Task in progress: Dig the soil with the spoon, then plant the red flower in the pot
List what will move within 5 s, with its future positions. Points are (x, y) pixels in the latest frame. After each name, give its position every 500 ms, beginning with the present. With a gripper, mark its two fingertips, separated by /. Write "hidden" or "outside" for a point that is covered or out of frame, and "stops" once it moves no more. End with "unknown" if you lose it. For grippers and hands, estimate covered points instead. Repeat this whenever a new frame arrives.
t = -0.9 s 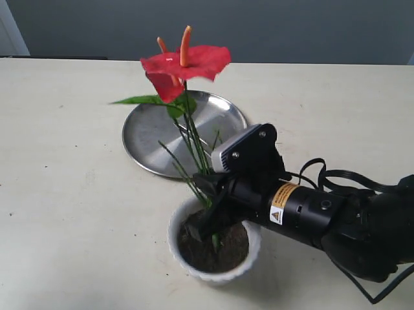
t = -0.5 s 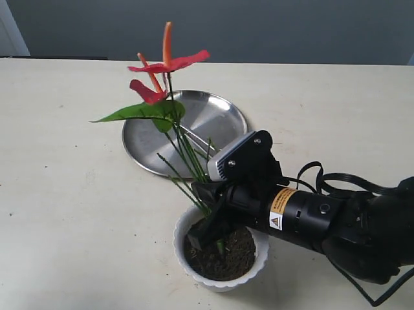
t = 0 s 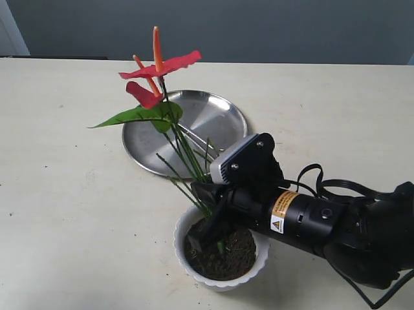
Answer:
red flower with green stems: (168, 133) (164, 133) (162, 132) (169, 130) (179, 127) stops
robot's right gripper: (198, 195)/(200, 193) (195, 191)/(197, 189) (193, 188)/(195, 186) (194, 191)/(202, 183) (188, 198)/(207, 178) (189, 200)/(213, 175) (195, 202)/(219, 177) (201, 203)/(225, 177) (213, 204)/(238, 179) (237, 201)/(264, 177) (291, 194)/(301, 188)

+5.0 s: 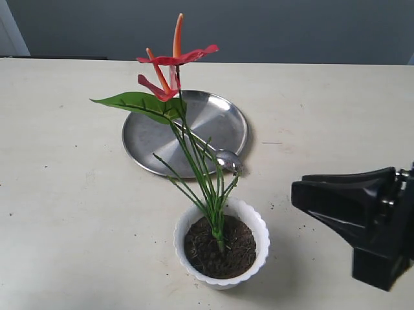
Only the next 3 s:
robot's right gripper: (291, 194)/(301, 188) (356, 169)/(362, 163) outside outside outside stops

